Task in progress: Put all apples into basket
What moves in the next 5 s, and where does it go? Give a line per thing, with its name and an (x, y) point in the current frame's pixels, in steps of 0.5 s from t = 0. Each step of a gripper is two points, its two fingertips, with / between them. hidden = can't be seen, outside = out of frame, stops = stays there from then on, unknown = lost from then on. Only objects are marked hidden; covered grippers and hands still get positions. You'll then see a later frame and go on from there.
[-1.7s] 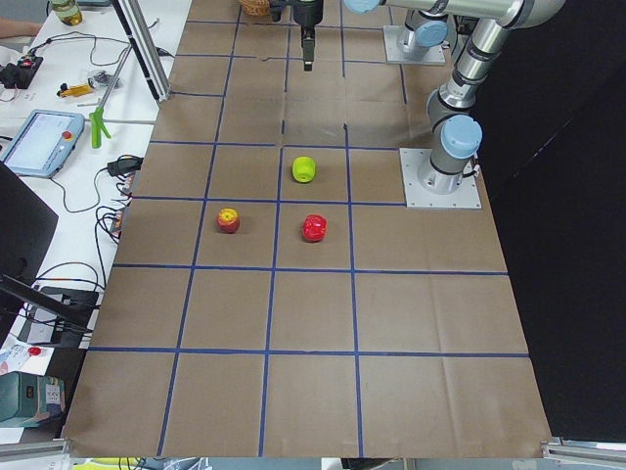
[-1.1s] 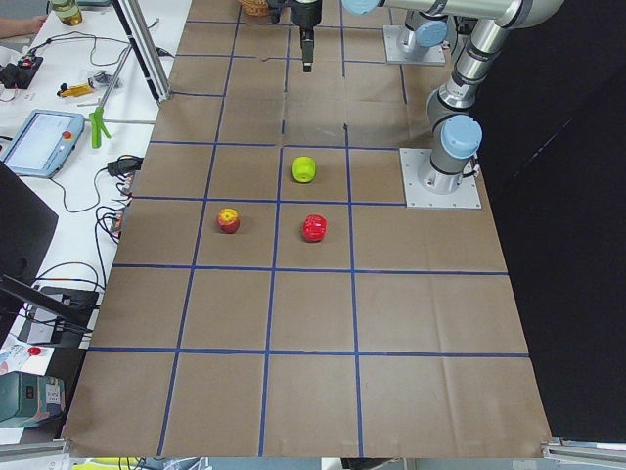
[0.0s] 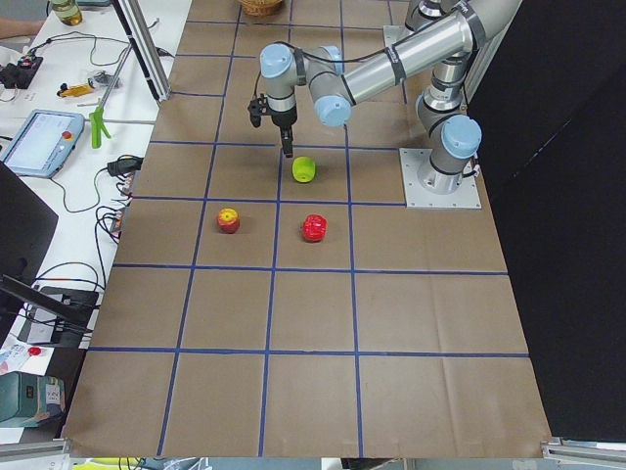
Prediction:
green apple: (304, 169) (304, 169) (302, 164) (296, 144) (290, 124) (285, 94) (283, 85) (283, 89) stops
robot's left gripper: (290, 157)/(288, 137) (294, 172)/(293, 153) (301, 176)/(299, 158) (300, 174)/(300, 159) (286, 130)/(287, 116) (278, 89)/(281, 77) (278, 95)/(279, 82) (280, 97)/(280, 84) (269, 81)/(269, 63) (259, 120)/(263, 101) (280, 200)/(286, 176)
robot's right gripper: outside outside outside outside outside outside outside outside outside (287, 14)/(290, 1) (281, 55)/(285, 42)

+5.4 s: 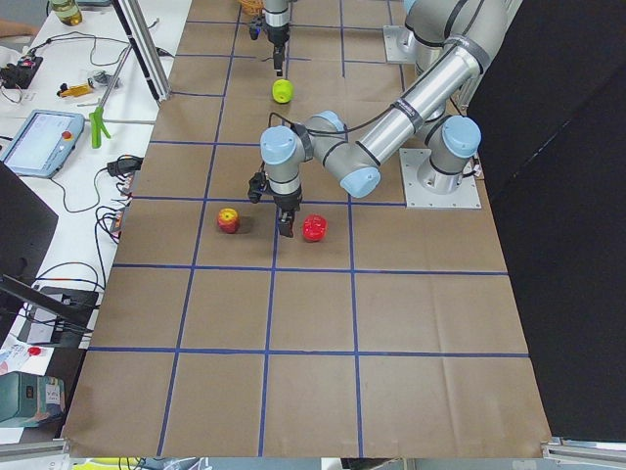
green apple: (283, 91) (283, 91) (283, 91) (273, 51) hidden hidden hidden hidden hidden hidden hidden
red apple: (314, 228) (314, 228) (315, 228) (315, 229) (310, 205) (302, 164) (294, 123) (289, 105) (283, 95) stops
robot's left gripper: (290, 236)/(296, 211) (300, 234)/(306, 210) (309, 235)/(314, 211) (314, 240)/(319, 216) (316, 237)/(319, 217) (303, 197)/(307, 180) (294, 127)/(298, 112) (283, 99)/(287, 85) (280, 93)/(284, 80) (282, 97)/(286, 83) (275, 88)/(279, 71)
robot's right gripper: (280, 77)/(282, 63) (280, 92)/(282, 78) (280, 97)/(281, 84) (271, 70)/(272, 60) (267, 7)/outside outside outside outside outside outside outside

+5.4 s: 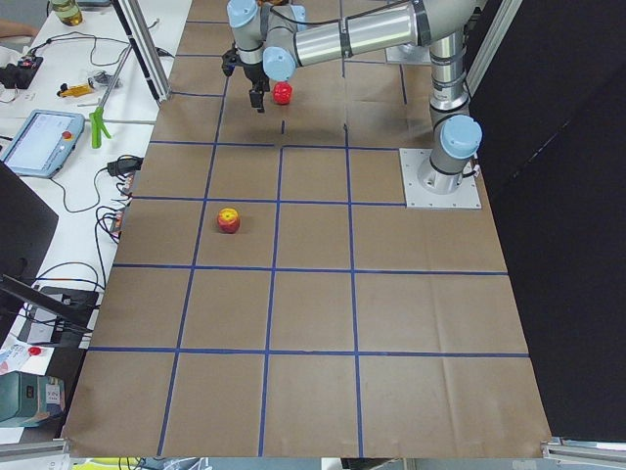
red apple: (282, 93) (282, 93) (282, 93) (282, 93) (282, 92) (275, 76) hidden hidden hidden hidden hidden
red and yellow apple: (228, 220) (228, 220) (228, 220) (228, 220) (228, 220) (227, 221) (238, 178) (258, 106) (268, 97) (276, 96) (284, 94)
robot's left gripper: (262, 112)/(268, 93) (246, 184)/(255, 162) (227, 219)/(236, 197) (220, 224)/(228, 202) (223, 229)/(231, 206) (231, 237)/(236, 218) (233, 200)/(237, 185) (263, 114)/(265, 102) (288, 100)/(289, 89) (290, 101)/(291, 90) (285, 97)/(287, 81)
robot's right gripper: (286, 4)/outside (274, 43)/(278, 31) (276, 76)/(281, 62) (280, 91)/(284, 77) (283, 99)/(286, 85) (280, 93)/(282, 81) (265, 42)/(269, 31) (266, 0)/outside outside outside outside

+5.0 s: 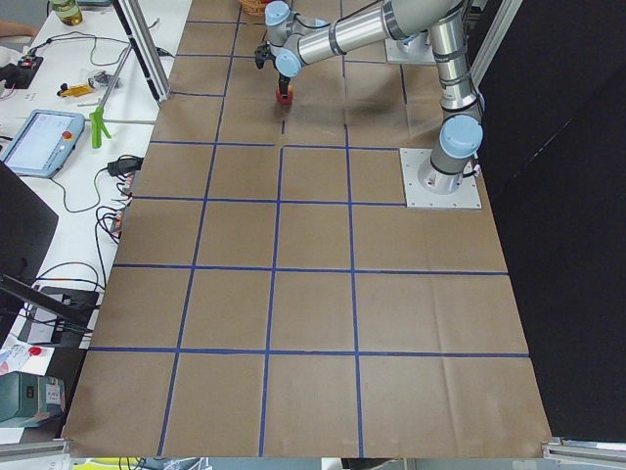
robot's left gripper: (286, 98)/(288, 82) (275, 84)/(276, 65) (295, 77)/(293, 58) (307, 69)/(306, 50) (307, 68)/(305, 49) (306, 73)/(303, 53) (307, 77)/(303, 56) (309, 72)/(306, 52) stops
robot's right gripper: outside outside (270, 19)/(273, 7) (266, 68)/(271, 57) (274, 95)/(278, 82) (281, 101)/(284, 91) (273, 78)/(276, 69) (259, 16)/(262, 9) outside outside outside

